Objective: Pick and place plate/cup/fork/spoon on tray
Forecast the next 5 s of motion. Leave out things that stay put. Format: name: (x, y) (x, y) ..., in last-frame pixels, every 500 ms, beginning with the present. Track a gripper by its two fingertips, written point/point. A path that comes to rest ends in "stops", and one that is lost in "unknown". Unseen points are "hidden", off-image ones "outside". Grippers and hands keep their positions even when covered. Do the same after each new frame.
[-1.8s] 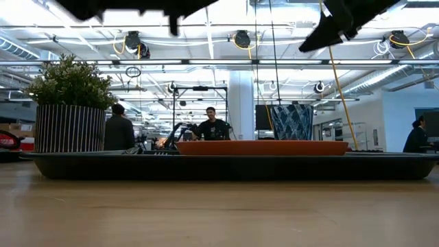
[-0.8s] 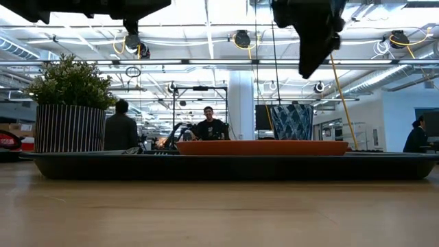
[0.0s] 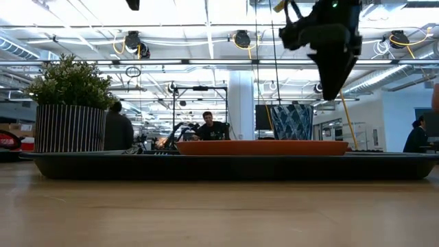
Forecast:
orange plate: (261, 148) (261, 148) (261, 148) (261, 148) (261, 148) (260, 148) (253, 148) (245, 148) stops
robot's right gripper: (330, 99)/(332, 98) (327, 114)/(331, 112) (342, 133)/(347, 128) (329, 141)/(336, 138) (333, 151)/(340, 147) (329, 160)/(337, 157) (325, 159)/(334, 158) (314, 148)/(323, 148) (299, 102)/(307, 106) (267, 3)/(271, 15) (292, 46)/(293, 54)

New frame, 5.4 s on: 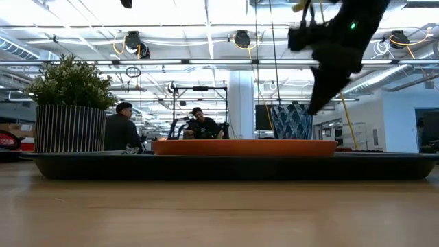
orange plate: (244, 148) (244, 148) (244, 148) (247, 148) (251, 148) (252, 148) (252, 148) (252, 148) (252, 148) (256, 148) (259, 148)
robot's right gripper: (308, 110)/(310, 109) (301, 137)/(305, 135) (298, 137)/(299, 136) (296, 136)/(296, 136) (306, 152)/(306, 152) (291, 146)/(291, 146) (279, 147)/(279, 147) (284, 153)/(284, 153) (287, 156)/(287, 156) stops

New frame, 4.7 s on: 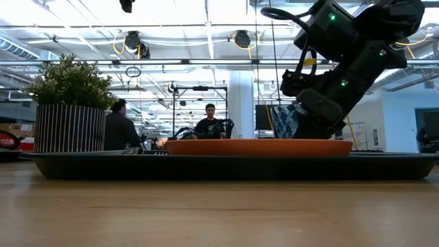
robot's left gripper: outside outside outside outside outside (176, 2)/(176, 1) (182, 8)/(182, 6) outside outside (115, 9)/(114, 7) outside
robot's right gripper: (287, 158)/(287, 158) (286, 157)/(286, 157) (267, 141)/(267, 141) (256, 120)/(256, 120) (250, 112)/(250, 112) (207, 37)/(207, 37) (210, 51)/(210, 51) (216, 42)/(216, 42) (297, 31)/(297, 31) (321, 48)/(321, 48) (332, 49)/(332, 49)

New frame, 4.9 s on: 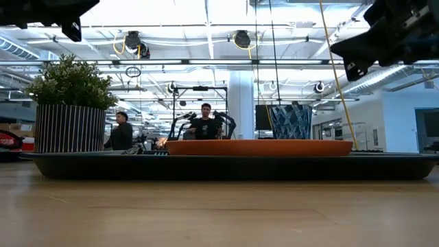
robot's left gripper: outside (91, 0)/outside (92, 11)/(90, 9) (93, 18)/(92, 16) (94, 24)/(92, 22) (95, 30)/(93, 28) (95, 30)/(93, 28) (95, 30)/(93, 28) (95, 37)/(94, 36) (96, 48)/(95, 47) (97, 39)/(95, 38)
robot's right gripper: (332, 46)/(332, 46) (334, 52)/(334, 52) (332, 69)/(332, 69) (332, 75)/(332, 75) (332, 75)/(332, 75) (332, 78)/(332, 78) stops

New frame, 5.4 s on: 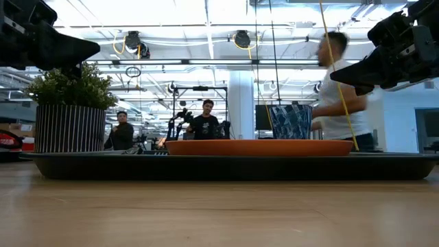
robot's left gripper: (99, 48)/(98, 47) (99, 48)/(98, 47) (97, 46)/(95, 45) (90, 45)/(88, 43) (98, 54)/(96, 53) stops
robot's right gripper: (332, 79)/(332, 79) (331, 75)/(331, 75) (331, 74)/(331, 74) (337, 69)/(337, 69) (333, 80)/(333, 80) (334, 83)/(334, 83) (332, 73)/(332, 73) (338, 68)/(338, 68) (344, 67)/(344, 67) (344, 66)/(344, 66) (342, 54)/(342, 54)

